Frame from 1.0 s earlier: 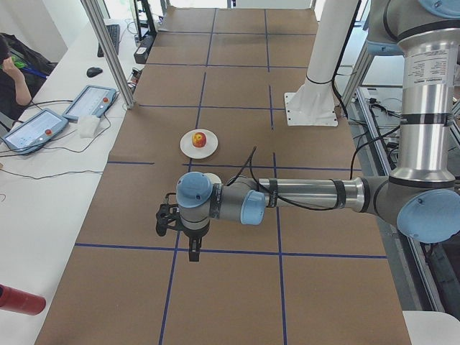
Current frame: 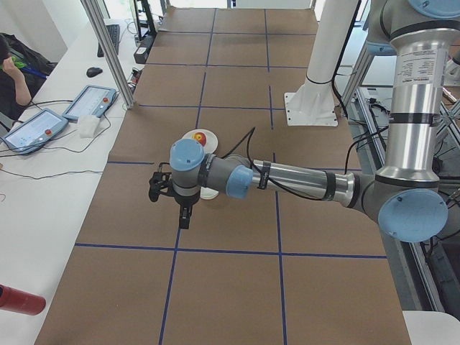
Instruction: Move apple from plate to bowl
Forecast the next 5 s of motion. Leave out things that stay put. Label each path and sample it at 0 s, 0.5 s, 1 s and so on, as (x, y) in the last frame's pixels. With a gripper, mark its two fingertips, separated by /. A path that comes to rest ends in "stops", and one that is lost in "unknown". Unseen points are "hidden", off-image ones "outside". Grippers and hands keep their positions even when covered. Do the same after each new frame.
red and yellow apple: (199, 139) (199, 139) (199, 139) (199, 139) (199, 139) (199, 139) (198, 138) (199, 138) (202, 149) (207, 170) (208, 180)
robot gripper: (184, 229)/(186, 216) (179, 176)/(182, 165) (185, 157)/(187, 148) (192, 143)/(193, 134) (194, 143)/(195, 134) (196, 147)/(197, 138) (196, 146)/(198, 137) (196, 146)/(198, 137) (199, 158)/(200, 149) (202, 179)/(204, 169) (203, 189)/(204, 179)

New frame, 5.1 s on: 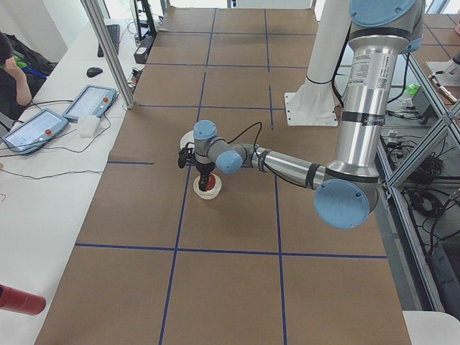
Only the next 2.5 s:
red and yellow apple: (208, 182) (207, 191) (206, 192) (205, 191) hidden hidden
robot gripper: (203, 191)/(204, 180) (201, 194)/(202, 183) (184, 204)/(188, 192) (166, 215)/(172, 202) (179, 241)/(183, 228) (192, 268)/(194, 253)

